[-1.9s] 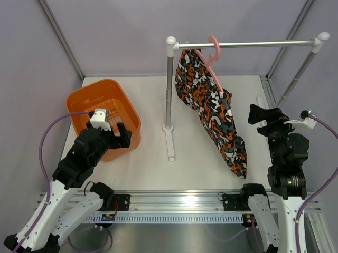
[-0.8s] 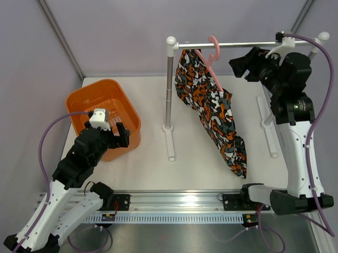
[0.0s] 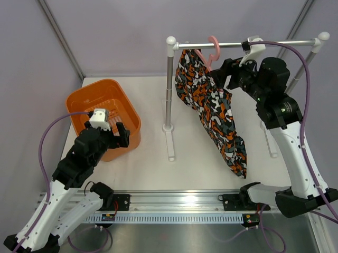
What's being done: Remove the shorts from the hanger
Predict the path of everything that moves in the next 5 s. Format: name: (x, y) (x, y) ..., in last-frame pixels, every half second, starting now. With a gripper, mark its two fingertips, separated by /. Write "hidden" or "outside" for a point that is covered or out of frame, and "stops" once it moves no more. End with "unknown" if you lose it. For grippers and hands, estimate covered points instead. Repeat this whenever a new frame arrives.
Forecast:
orange camouflage shorts: (211, 108) (211, 108) (211, 108) (211, 108) (212, 107) (213, 108) (219, 118) (225, 128) (226, 136) stops
pink plastic hanger: (209, 79) (209, 79) (209, 79) (209, 79) (210, 78) (212, 79) (222, 92) (232, 106) (233, 117) (233, 119) (233, 120)
robot's left gripper: (109, 130)/(129, 131) (109, 130)/(129, 131) (109, 130)/(129, 131) (109, 130)/(129, 131) (109, 130)/(129, 131) (111, 130)/(130, 132) (115, 116)/(135, 119) (144, 103)/(163, 107) (189, 100)/(209, 105) (202, 96)/(222, 99) (204, 98)/(221, 100)
robot's right gripper: (211, 72)/(226, 67) (203, 67)/(217, 63) (204, 64)/(214, 61) (205, 61)/(212, 59) (204, 64)/(210, 62) (207, 63)/(209, 63) (222, 63)/(223, 63) (228, 93)/(229, 93) (229, 103)/(230, 102) stops

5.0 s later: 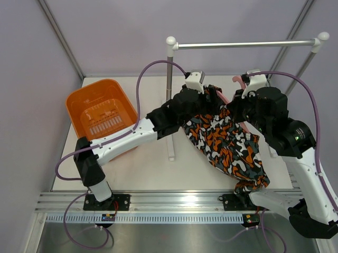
orange camouflage shorts: (227, 137) (225, 137) (225, 137) (228, 141) (229, 150) (230, 176) (187, 152) (101, 90) (95, 85) (110, 105) (113, 116)
pink plastic hanger: (233, 120) (231, 120) (232, 121) (239, 123) (242, 118) (237, 103) (240, 97) (244, 100) (243, 104) (241, 107) (237, 110)
robot's left gripper: (204, 98)/(221, 100) (210, 97)/(213, 98) (202, 89)/(202, 89) (203, 91)/(203, 91) (210, 107)/(210, 107) (231, 176)/(231, 177) (178, 112)/(178, 113) (66, 8)/(66, 8) (45, 0)/(45, 0) (82, 61)/(82, 61) (104, 112)/(116, 100)
robot's right gripper: (228, 105)/(230, 105) (227, 106)/(228, 106) (228, 109)/(229, 109) (235, 112)/(236, 111) (240, 107)/(241, 107) (236, 90)/(237, 90) (240, 77)/(241, 78) (245, 82)/(246, 82) (241, 86)/(242, 86) (240, 90)/(241, 90) (234, 93)/(235, 93)

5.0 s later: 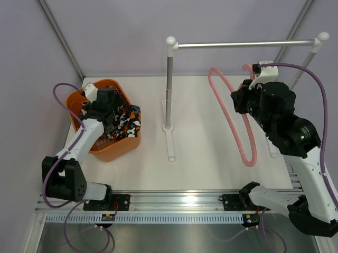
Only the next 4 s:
pink plastic hanger: (237, 110) (230, 103) (219, 89) (211, 81) stops
robot's left gripper: (104, 112)/(117, 100) (97, 100)/(111, 87) (91, 97)/(106, 84) (90, 101)/(107, 88) (91, 102)/(107, 90) (91, 100)/(109, 90) (90, 103)/(109, 95) (96, 110)/(115, 105) (96, 114)/(116, 111)
robot's right gripper: (233, 94)/(235, 93) (225, 86)/(226, 86) (216, 66)/(217, 65) (207, 63)/(208, 63) (206, 67)/(208, 67) (202, 70)/(224, 67) (211, 86)/(233, 83) (222, 102)/(244, 100) (232, 110)/(254, 110)

